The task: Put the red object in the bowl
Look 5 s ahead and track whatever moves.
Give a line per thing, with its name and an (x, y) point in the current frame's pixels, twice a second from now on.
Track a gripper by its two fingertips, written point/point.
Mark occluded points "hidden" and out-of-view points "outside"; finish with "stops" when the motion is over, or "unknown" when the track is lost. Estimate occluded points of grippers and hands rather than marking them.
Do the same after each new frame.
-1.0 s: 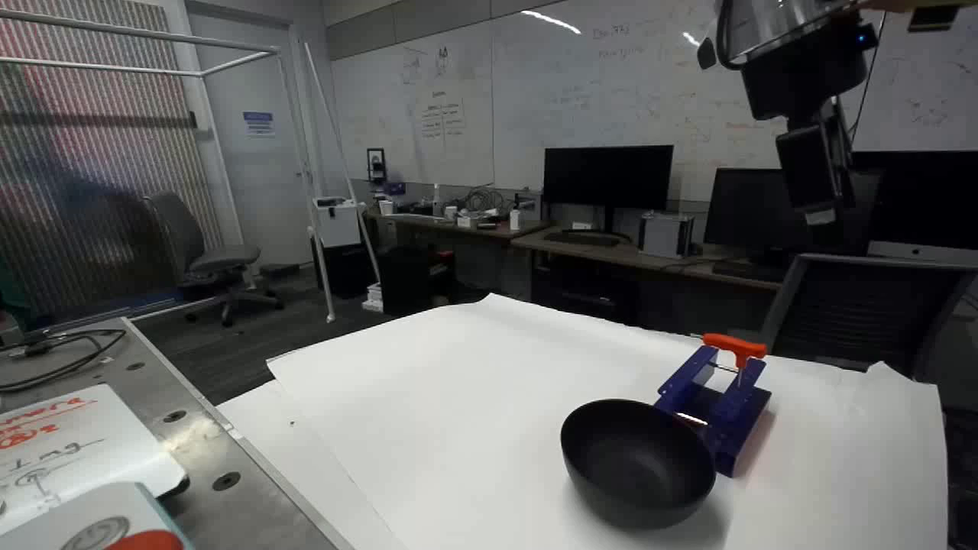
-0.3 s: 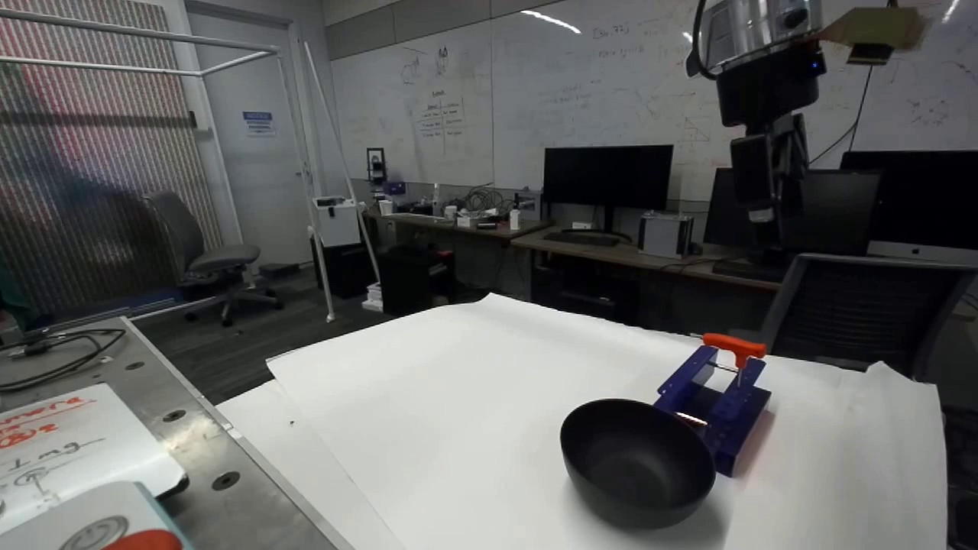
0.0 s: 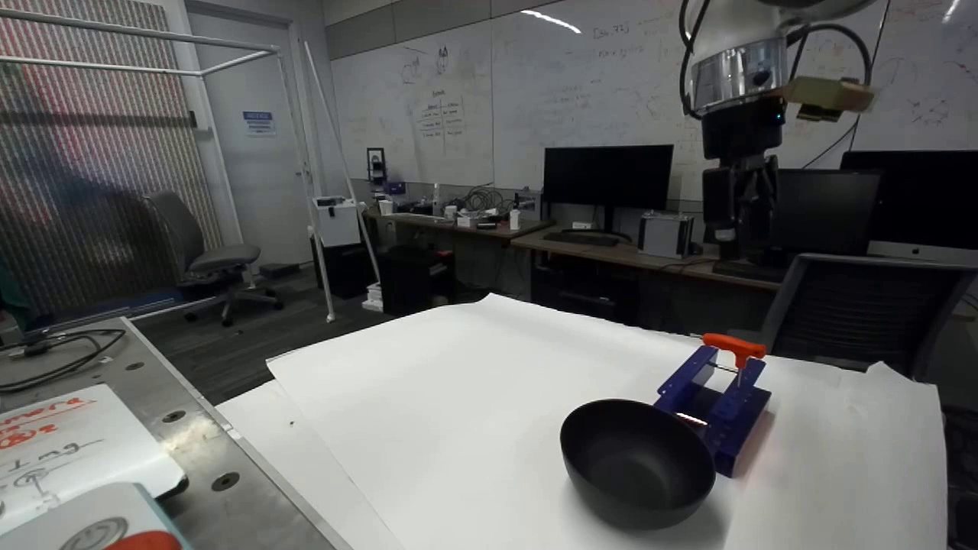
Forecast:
red T-handle hex key: (735, 377) (735, 377) (737, 379) (745, 377) (751, 360) (753, 315) (737, 292) (697, 365) (676, 430) (671, 423) (663, 382)
gripper: (761, 242)/(733, 259) (757, 315)/(727, 334) (746, 358)/(723, 375) (740, 360)/(732, 366) (744, 345)/(738, 350) (747, 289)/(741, 293) (721, 273)/(718, 273) (680, 371)/(678, 372) (661, 429)/(660, 431) (648, 427)/(646, 429) (652, 379)/(651, 380)

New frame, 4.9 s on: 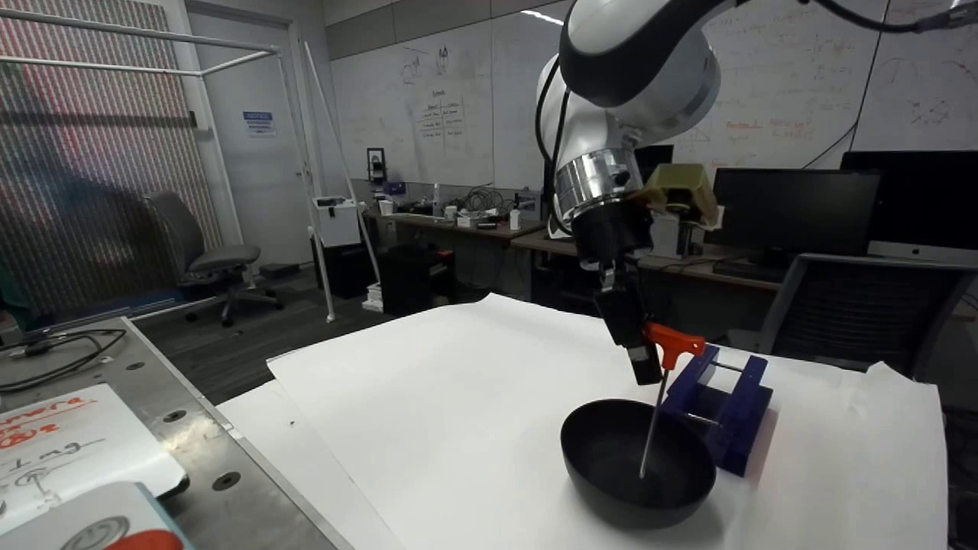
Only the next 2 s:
red T-handle hex key: (665, 385) (656, 364) (659, 397) (612, 413) (601, 421)
gripper: (652, 385)/(651, 387) (644, 363)/(641, 364) (650, 397)/(646, 399) (656, 382)/(635, 388) (658, 341)/(627, 344)

